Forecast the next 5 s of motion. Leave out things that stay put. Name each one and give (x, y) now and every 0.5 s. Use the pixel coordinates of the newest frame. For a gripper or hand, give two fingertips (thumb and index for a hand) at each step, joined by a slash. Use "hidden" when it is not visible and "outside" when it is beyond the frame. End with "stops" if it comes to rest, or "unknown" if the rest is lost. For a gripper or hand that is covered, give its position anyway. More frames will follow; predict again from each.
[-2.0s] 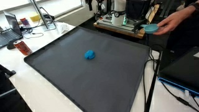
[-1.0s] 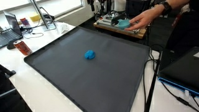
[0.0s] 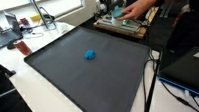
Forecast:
teal measuring scoop: (118, 13) (116, 13) (115, 13) (113, 13) (106, 16) (109, 23) (112, 30) (116, 37) (112, 43) (109, 45) (102, 52)
human hand: (121, 12)/(117, 19) (119, 12)/(115, 20) (118, 13)/(114, 20) (138, 24)/(135, 29) outside outside outside outside outside outside outside
gripper: (108, 7)/(120, 1) (111, 7)/(118, 3) (111, 7)/(118, 2) (110, 6)/(117, 2) (106, 8)/(113, 5) (106, 12)/(113, 11) (107, 14)/(114, 13) (116, 27)/(125, 29) (112, 33)/(121, 35) (110, 34)/(118, 36) (102, 40)/(110, 43)

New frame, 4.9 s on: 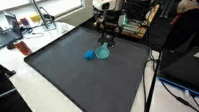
teal measuring scoop: (103, 52) (98, 58) (93, 64) (88, 67) (84, 67) (80, 67) (75, 66) (72, 64) (71, 62) (70, 61) (69, 57)
gripper: (103, 39)/(111, 41) (96, 47)/(104, 50) (92, 51)/(100, 54) (91, 54)/(99, 57) (89, 54)/(97, 57) (86, 53)/(93, 56) (82, 51)/(89, 54) (80, 49)/(86, 51) (80, 48)/(86, 51) (78, 46)/(83, 49) (76, 43)/(79, 45)

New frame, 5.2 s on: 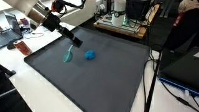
teal measuring scoop: (68, 55) (65, 50) (68, 46) (69, 47) (66, 55) (65, 53) (64, 50) (65, 49) (68, 47) (74, 47) (77, 46)
gripper: (74, 40)/(77, 42) (70, 36)/(72, 35) (73, 35)/(76, 32) (74, 36)/(77, 33) (72, 44)/(76, 42) (71, 49)/(75, 46) (72, 46)/(76, 43) (72, 41)/(76, 39) (75, 41)/(80, 40) (80, 42)/(86, 40) (83, 41)/(89, 41)

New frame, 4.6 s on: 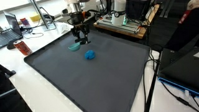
teal measuring scoop: (75, 47) (78, 46) (81, 46) (88, 49) (93, 51) (92, 49) (89, 46) (86, 42) (83, 38) (83, 38) (84, 39)
gripper: (81, 42)/(87, 40) (83, 41)/(90, 41) (86, 41)/(93, 42) (88, 43)/(95, 43) (93, 44)/(100, 45) (90, 42)/(97, 43) (88, 36)/(96, 37) (84, 31)/(91, 31) stops

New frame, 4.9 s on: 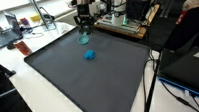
teal measuring scoop: (84, 39) (85, 42) (87, 45) (88, 48) (87, 49) stops
gripper: (83, 30)/(90, 30) (85, 33)/(92, 33) (86, 36)/(93, 36) (86, 38)/(92, 38) (86, 40)/(92, 40) (86, 41)/(92, 41) (85, 40)/(91, 40) (85, 39)/(91, 39) stops

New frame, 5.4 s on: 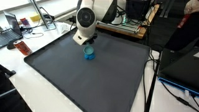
teal measuring scoop: (89, 50) (88, 50) (88, 51) (88, 52) (88, 52) (85, 53) (81, 51) (81, 53) (81, 58) (82, 61) (84, 63)
gripper: (84, 39)/(90, 39) (83, 40)/(90, 39) (83, 40)/(90, 40) (83, 41)/(90, 41) (83, 42)/(90, 41) (81, 42)/(88, 42) (78, 39)/(86, 40) (82, 42)/(90, 42) (84, 48)/(92, 49) (86, 54)/(94, 54) (89, 56)/(96, 57)

